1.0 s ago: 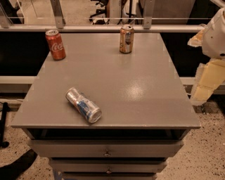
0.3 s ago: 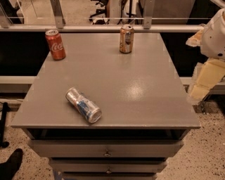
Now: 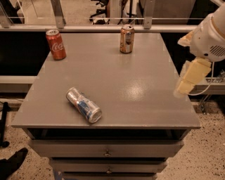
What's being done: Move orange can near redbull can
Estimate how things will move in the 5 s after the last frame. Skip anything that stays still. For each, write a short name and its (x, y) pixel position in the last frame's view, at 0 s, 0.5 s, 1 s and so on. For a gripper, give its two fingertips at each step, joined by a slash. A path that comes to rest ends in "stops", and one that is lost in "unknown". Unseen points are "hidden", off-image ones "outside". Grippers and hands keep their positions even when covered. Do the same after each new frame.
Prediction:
orange can: (127, 39) (127, 39) (127, 39) (127, 39) (127, 39) (127, 38) (127, 37) (126, 37) (121, 38) (113, 53) (108, 63)
robot gripper: (178, 95)/(178, 42) (158, 79)/(168, 34) (142, 67)/(156, 30) (128, 57)/(142, 28) (115, 47)/(129, 26) (117, 43)/(128, 28) (120, 39)/(127, 30) (120, 37)/(125, 31) (116, 40)/(121, 32) (109, 57)/(114, 45) (105, 67)/(109, 54)

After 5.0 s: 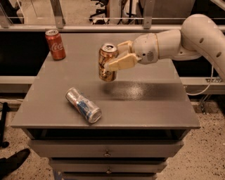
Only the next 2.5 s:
orange can: (108, 63) (103, 72) (99, 79) (97, 82) (95, 83) (94, 84)
robot gripper: (105, 67)/(109, 54) (100, 77)/(104, 62) (97, 84)/(100, 68) (97, 89)/(99, 69) (103, 95)/(99, 65) (107, 99)/(99, 62)

